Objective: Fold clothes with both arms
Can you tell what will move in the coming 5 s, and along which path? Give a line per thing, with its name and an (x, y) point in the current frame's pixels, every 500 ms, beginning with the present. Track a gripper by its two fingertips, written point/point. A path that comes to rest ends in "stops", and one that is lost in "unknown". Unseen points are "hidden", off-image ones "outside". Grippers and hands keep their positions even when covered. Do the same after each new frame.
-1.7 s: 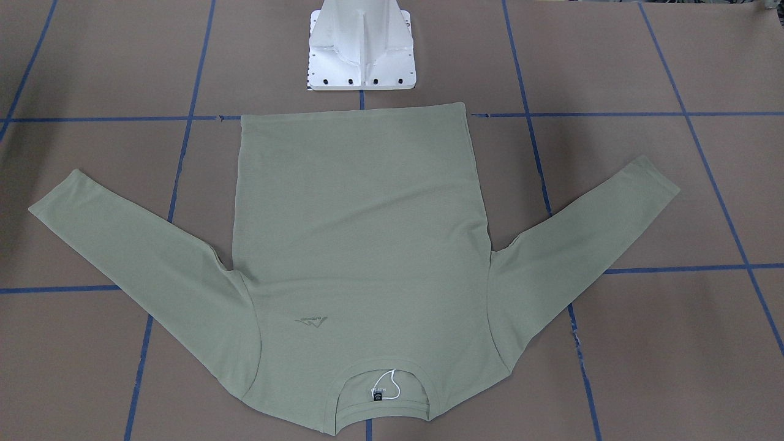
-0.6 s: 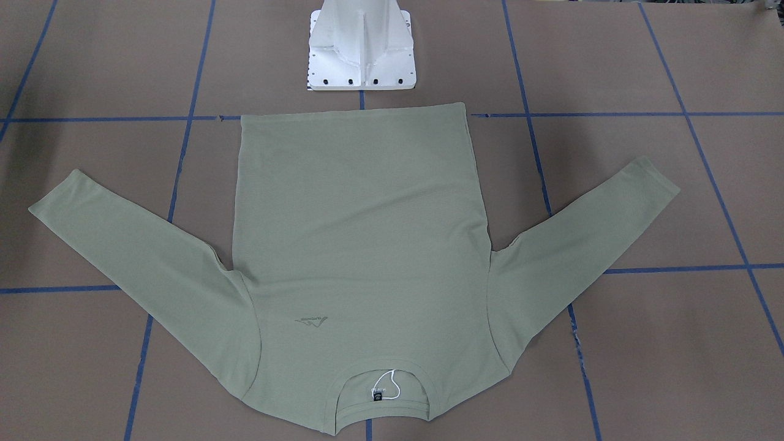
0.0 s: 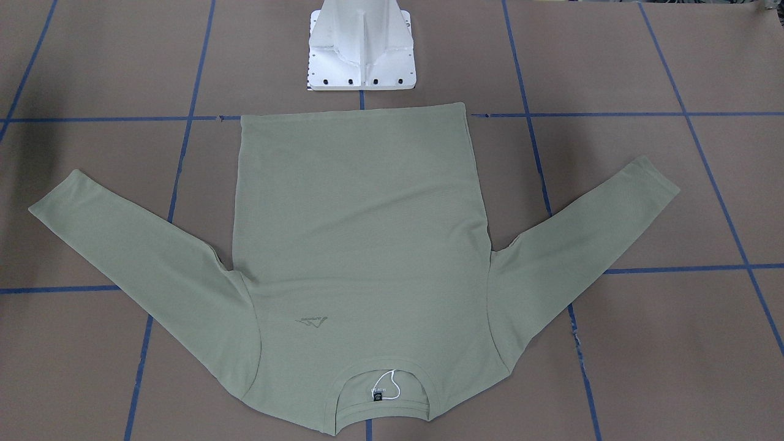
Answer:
robot's right gripper: outside (34, 201)/outside (62, 194)/(17, 206) (72, 191)/(28, 203) (68, 190)/(25, 201) (69, 190)/(27, 200) (68, 192)/(35, 201) (59, 196)/(53, 198) (67, 192)/(65, 192) (103, 206)/(102, 207) (176, 243)/(174, 244)

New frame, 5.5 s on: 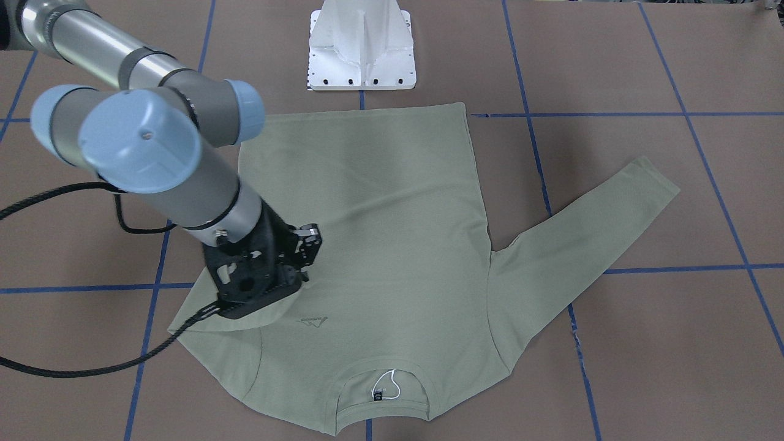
robot's left gripper: outside outside outside outside outside outside outside/(756, 220) (727, 203)/(692, 203) (684, 177)/(653, 183) (677, 173)/(646, 183) (679, 173)/(649, 184)
robot's right gripper: (305, 276)/(303, 277) (430, 253)/(428, 254) (461, 226)/(460, 227) (478, 225)/(477, 226) (484, 237)/(476, 242) (522, 219)/(486, 238) (515, 210)/(470, 227) (427, 208)/(376, 216) (284, 227)/(230, 231) (220, 224)/(167, 230) (217, 223)/(163, 229)

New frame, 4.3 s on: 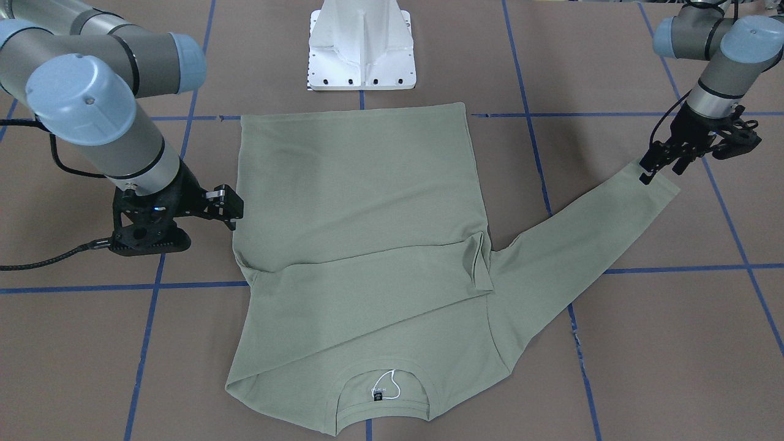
robot's left gripper: (674, 175)/(643, 183) (680, 172)/(649, 183) (678, 173)/(647, 184) (678, 174)/(648, 185) (676, 174)/(648, 186) (670, 177)/(649, 186) (668, 177)/(648, 186) (666, 179)/(649, 186) (661, 180)/(652, 185) (657, 180)/(653, 182) (667, 172)/(646, 182)
robot's right gripper: (233, 226)/(179, 231) (217, 223)/(164, 229) (217, 223)/(163, 229) (218, 221)/(164, 227) (218, 218)/(164, 225) (217, 217)/(163, 223) (217, 215)/(163, 222) stops

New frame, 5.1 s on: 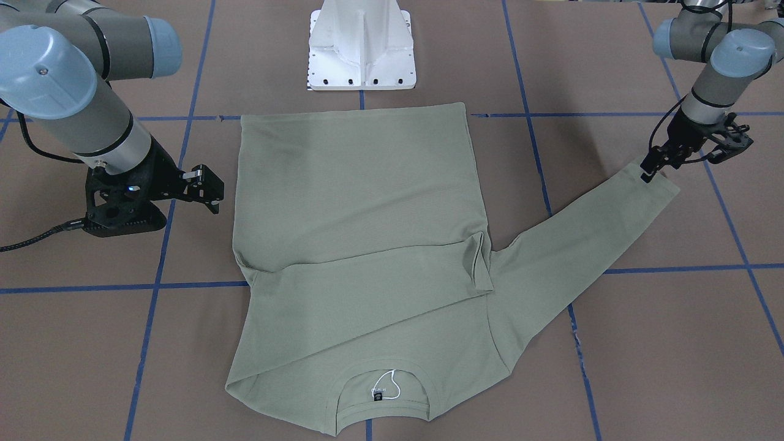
green long-sleeve shirt: (388, 266) (388, 266) (388, 266) (388, 266) (388, 266) (388, 266) (386, 266) (381, 267) (375, 267) (368, 267) (364, 267)
robot's left gripper: (670, 170)/(645, 181) (673, 168)/(644, 181) (673, 167)/(645, 181) (667, 172)/(648, 181) (657, 177)/(655, 178) (647, 170)/(647, 170) (606, 162)/(605, 162) (528, 190)/(527, 190) (440, 208)/(440, 208) (304, 185)/(303, 186) (281, 202)/(280, 202)
robot's right gripper: (215, 209)/(161, 216) (214, 208)/(160, 215) (214, 207)/(160, 214) (213, 205)/(159, 212) (211, 203)/(157, 210) (210, 201)/(156, 209) (202, 197)/(149, 203) (168, 181)/(116, 185) (143, 171)/(92, 173) stops

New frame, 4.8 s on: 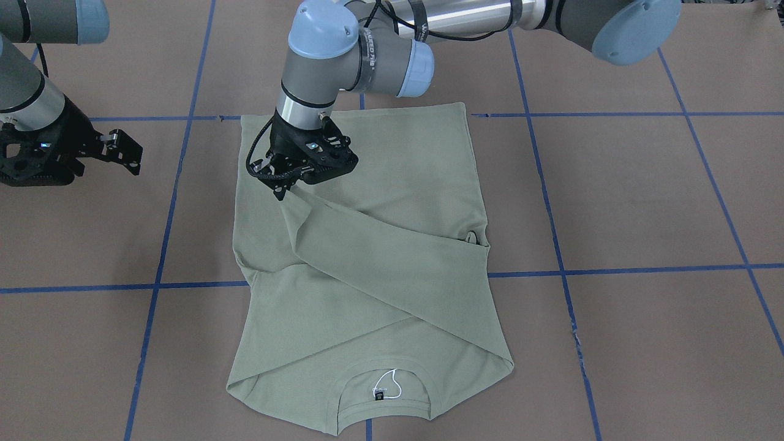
robot's left gripper: (280, 196)/(279, 196) (264, 195)/(263, 195) (268, 189)/(234, 191) (327, 192)/(284, 194) (412, 158)/(369, 155) (434, 125)/(389, 119) (434, 122)/(389, 116) (434, 121)/(389, 116) (434, 121)/(389, 115) (435, 122)/(390, 116) (442, 126)/(398, 122)
robot's right gripper: (137, 171)/(86, 172) (138, 172)/(87, 173) (139, 173)/(87, 174) (151, 173)/(101, 177) (230, 152)/(186, 156) (268, 127)/(229, 130) (265, 126)/(227, 129) (265, 128)/(234, 130) (261, 130)/(235, 131) (253, 130)/(246, 130) (254, 125)/(253, 126)

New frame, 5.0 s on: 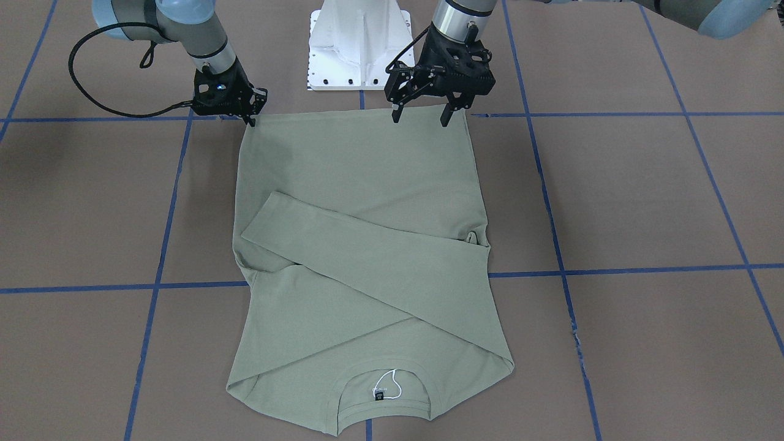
green long-sleeve shirt: (364, 267) (364, 267) (364, 267) (364, 267) (364, 267) (364, 267) (364, 267) (364, 265) (364, 257) (361, 231) (357, 206)
robot's left gripper: (441, 125)/(397, 121) (464, 125)/(425, 125) (465, 108)/(431, 111) (467, 108)/(435, 112) (468, 110)/(440, 115) (468, 110)/(444, 116) (463, 113)/(450, 116) (457, 110)/(456, 110) (457, 86)/(455, 86) (454, 69)/(452, 69) (451, 28)/(449, 28)
robot's right gripper: (254, 126)/(252, 126) (260, 121)/(259, 121) (259, 123)/(257, 123) (258, 123)/(257, 123) (258, 123)/(257, 123) (258, 123)/(257, 124) (258, 123)/(257, 124) (258, 122)/(257, 122) (250, 107)/(249, 107) (237, 69)/(236, 70) (238, 46)/(236, 46)

